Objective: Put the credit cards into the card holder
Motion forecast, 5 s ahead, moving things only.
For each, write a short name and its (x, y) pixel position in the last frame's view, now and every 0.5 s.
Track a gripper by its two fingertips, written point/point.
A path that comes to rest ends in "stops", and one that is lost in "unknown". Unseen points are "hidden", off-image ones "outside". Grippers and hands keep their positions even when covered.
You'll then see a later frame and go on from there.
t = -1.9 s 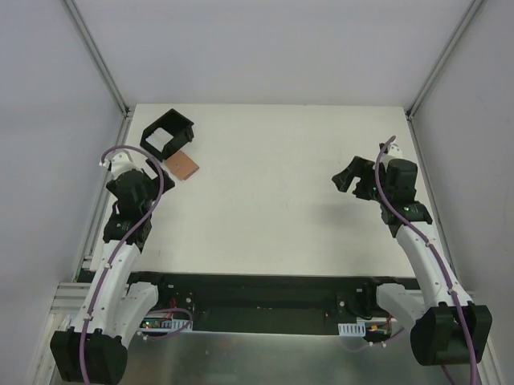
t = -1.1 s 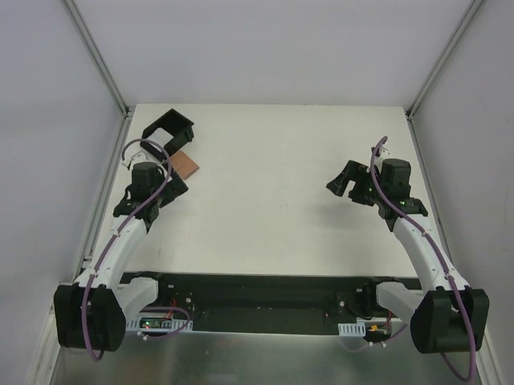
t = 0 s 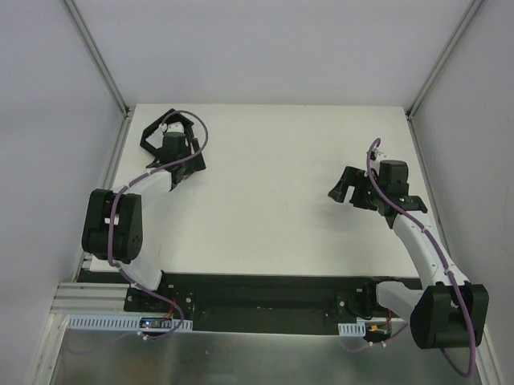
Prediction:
brown leather card holder: (182, 165) (182, 165) (182, 165) (190, 171) (209, 186) (221, 195) stops
robot's left gripper: (182, 166)/(202, 161) (191, 153)/(210, 150) (192, 164)/(212, 160) (196, 168)/(215, 165) (226, 196)/(246, 197) (211, 149)/(237, 154) (184, 128)/(208, 133) (178, 121)/(202, 128) (178, 124)/(201, 130) (185, 130)/(205, 136) (192, 139)/(210, 143)
robot's right gripper: (330, 194)/(353, 199) (331, 197)/(354, 202) (332, 199)/(355, 204) (333, 198)/(356, 203) (333, 198)/(357, 203) (334, 197)/(358, 202) (336, 198)/(361, 203) stops

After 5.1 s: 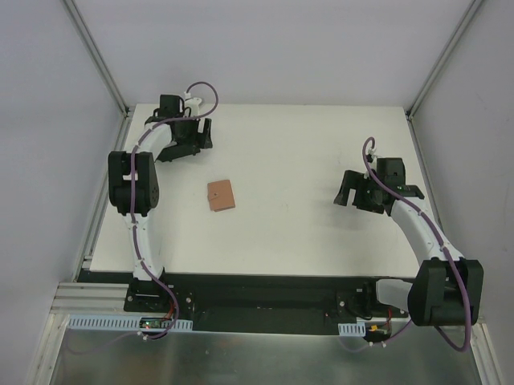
brown leather card holder: (221, 195) (221, 195) (221, 195) (221, 195) (221, 195) (221, 195) (221, 195) (221, 195) (224, 195) (238, 209) (250, 227)
black tray with white cards: (174, 139) (186, 144) (204, 153) (218, 157) (226, 156) stops
robot's left gripper: (196, 140)/(213, 144) (209, 148)/(227, 152) (229, 158)/(246, 161) (244, 161)/(262, 161) (251, 157)/(270, 157) (226, 147)/(250, 149) (201, 208)/(224, 206) (204, 203)/(222, 198) (215, 201)/(227, 198) (234, 217)/(245, 216) (234, 239)/(251, 241)
robot's right gripper: (336, 201)/(360, 206) (337, 199)/(362, 204) (338, 200)/(363, 206) (338, 201)/(363, 206) (336, 201)/(360, 206) (318, 198)/(335, 202) (268, 196)/(281, 198) (238, 193)/(250, 195) (229, 191)/(239, 194) (245, 203)/(249, 204) (260, 223)/(271, 223)

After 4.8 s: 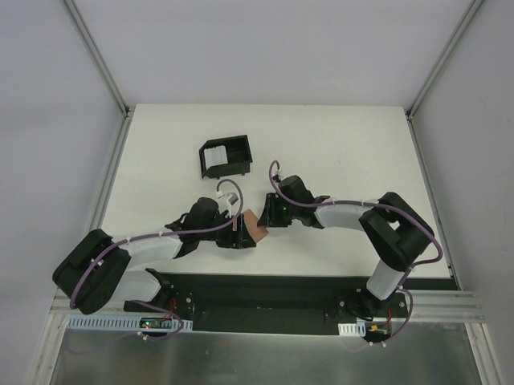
black tray with white cards: (226, 156) (226, 156) (226, 156) (226, 156) (226, 156) (241, 163) (252, 174) (263, 184) stops
robot's left gripper: (243, 241)/(255, 242) (221, 218)/(242, 219) (206, 212)/(227, 211) (204, 213)/(226, 213) (204, 214)/(226, 214) (204, 215)/(226, 214) (204, 216)/(226, 215) (205, 218)/(227, 217) (212, 215)/(233, 215) (225, 218)/(242, 220) (240, 223)/(252, 227)
robot's right gripper: (259, 224)/(264, 224) (249, 183)/(265, 183) (240, 161)/(257, 162) (244, 153)/(260, 153) (250, 157)/(260, 156) (264, 168)/(270, 167) (280, 185)/(285, 184) (283, 188)/(289, 187) (277, 172)/(292, 169) (287, 208)/(298, 207) (271, 231)/(280, 233)

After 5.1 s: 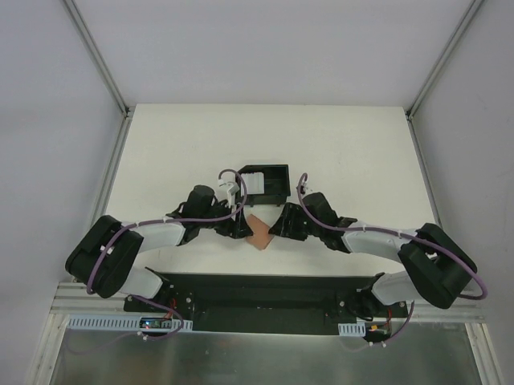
brown leather card holder: (256, 232) (263, 237) (262, 237) (262, 238) (261, 241) (260, 244) (261, 243) (262, 242) (261, 243) stops
robot's left gripper: (242, 227)/(253, 232) (247, 248)/(258, 254) (231, 220)/(251, 227) (244, 224)/(258, 233) (250, 233)/(260, 240) (252, 240)/(256, 243) (256, 239)/(256, 239) stops
robot's right gripper: (269, 231)/(279, 233) (269, 233)/(281, 234) (276, 235)/(289, 235) (271, 247)/(284, 248) (268, 241)/(279, 242) (267, 240)/(276, 241) (271, 241)/(281, 242) (272, 242)/(278, 239) (263, 246)/(269, 242) (262, 250)/(265, 248) (263, 252)/(263, 252)

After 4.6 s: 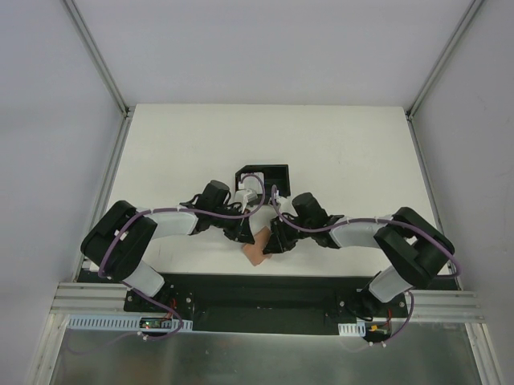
brown leather card holder: (259, 245) (257, 244) (255, 243) (256, 244) (255, 242) (254, 238) stops
robot's left gripper: (255, 239)/(255, 239) (254, 238)/(254, 238) (250, 236)/(250, 236) (249, 240)/(249, 240) (246, 237)/(246, 237) (245, 234)/(246, 234) (245, 236)/(245, 236) (245, 235)/(245, 235) (235, 235)/(250, 237) (247, 232)/(263, 238) (247, 231)/(260, 238)
robot's right gripper: (263, 252)/(265, 250) (262, 252)/(262, 252) (265, 263)/(270, 259) (266, 244)/(279, 244) (265, 246)/(278, 248) (271, 250)/(278, 250) (268, 242)/(272, 243) (270, 245)/(270, 245) (269, 243)/(269, 243) (268, 236)/(268, 236) (268, 236)/(268, 236)

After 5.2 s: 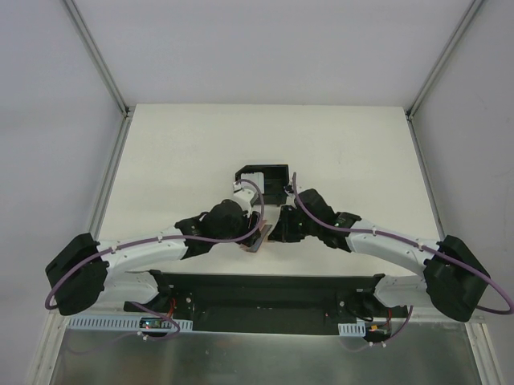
robot's left gripper: (249, 227)/(260, 233) (253, 228)/(261, 232) (255, 230)/(262, 234) (254, 229)/(262, 235) (256, 233)/(259, 235) (254, 231)/(258, 234) (254, 228)/(258, 231) (254, 226)/(259, 229) (255, 227)/(257, 229) (257, 228)/(257, 229) (242, 230)/(242, 230)
robot's right gripper: (270, 237)/(270, 237) (270, 238)/(270, 238) (270, 238)/(270, 238) (270, 238)/(271, 238) (270, 237)/(270, 237) (270, 237)/(270, 237) (270, 236)/(270, 236) (270, 237)/(270, 237) (270, 237)/(270, 237) (270, 236)/(270, 236) (256, 221)/(256, 221)

